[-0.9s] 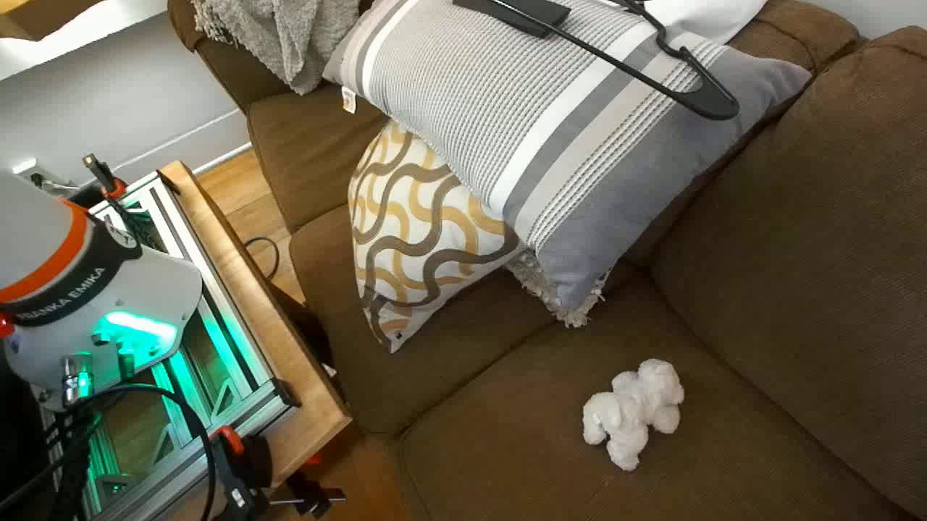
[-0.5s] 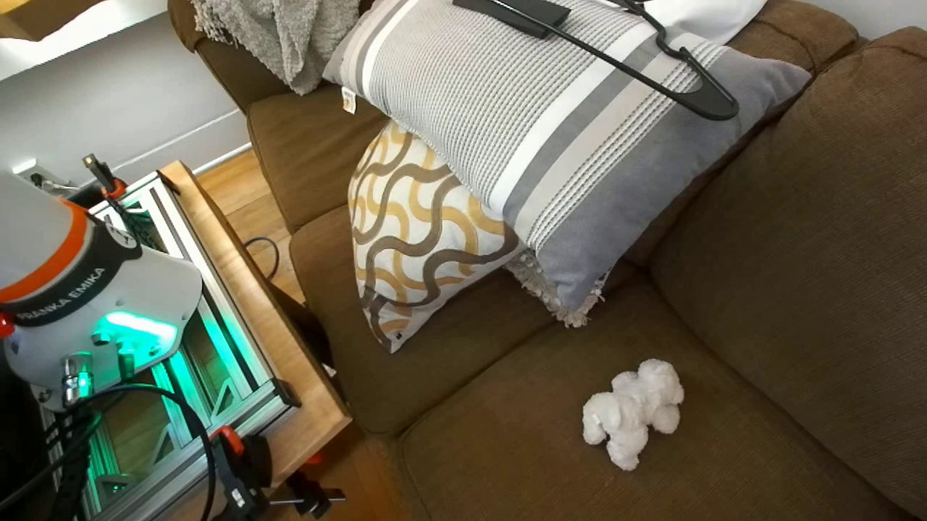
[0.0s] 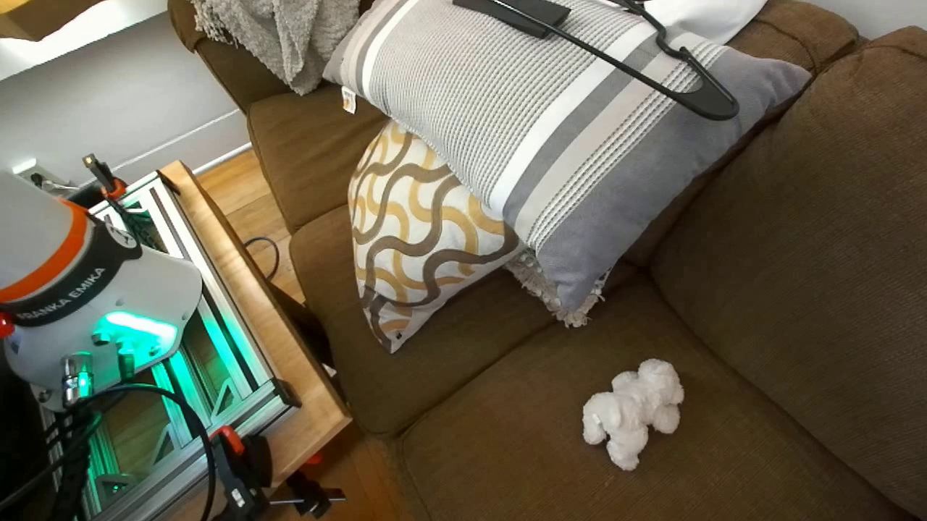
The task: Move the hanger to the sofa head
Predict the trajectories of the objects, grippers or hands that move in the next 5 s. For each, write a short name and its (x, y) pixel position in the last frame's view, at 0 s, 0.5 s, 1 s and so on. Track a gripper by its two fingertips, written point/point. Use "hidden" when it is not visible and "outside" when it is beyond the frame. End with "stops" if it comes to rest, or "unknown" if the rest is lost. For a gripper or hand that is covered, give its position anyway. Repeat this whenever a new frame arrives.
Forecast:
black plastic hanger: (603, 32) (603, 32) (603, 32) (603, 32) (603, 32) (603, 32) (603, 32) (603, 32) (603, 32) (603, 32) (621, 20)
robot gripper: outside outside outside outside outside (491, 7)/(543, 0) (510, 15)/(563, 0) (530, 23)/(583, 0) (546, 33)/(599, 1) (551, 44)/(592, 13) (564, 33)/(581, 20)

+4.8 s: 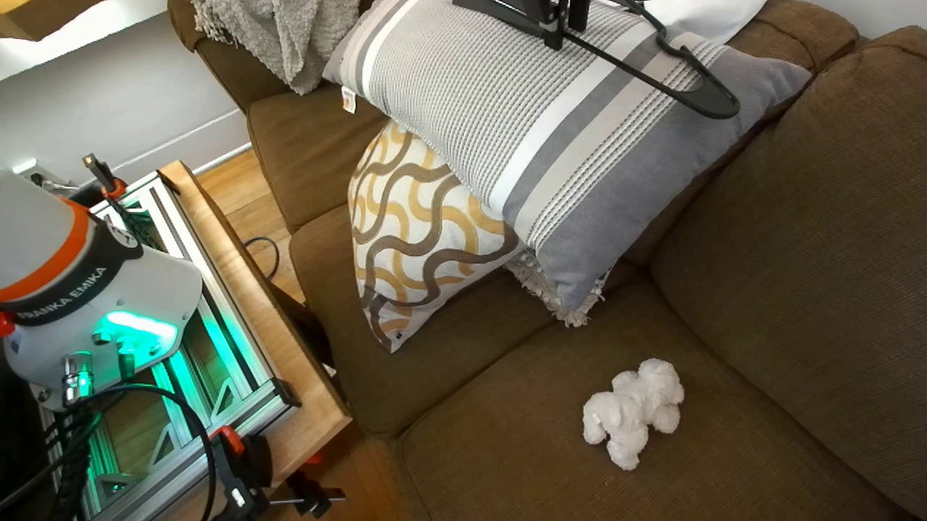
black plastic hanger: (603, 32) (649, 2) hidden hidden hidden hidden hidden hidden hidden hidden hidden
robot gripper: (555, 46)/(577, 29) (578, 14)/(589, 7) outside outside outside outside outside outside outside outside outside

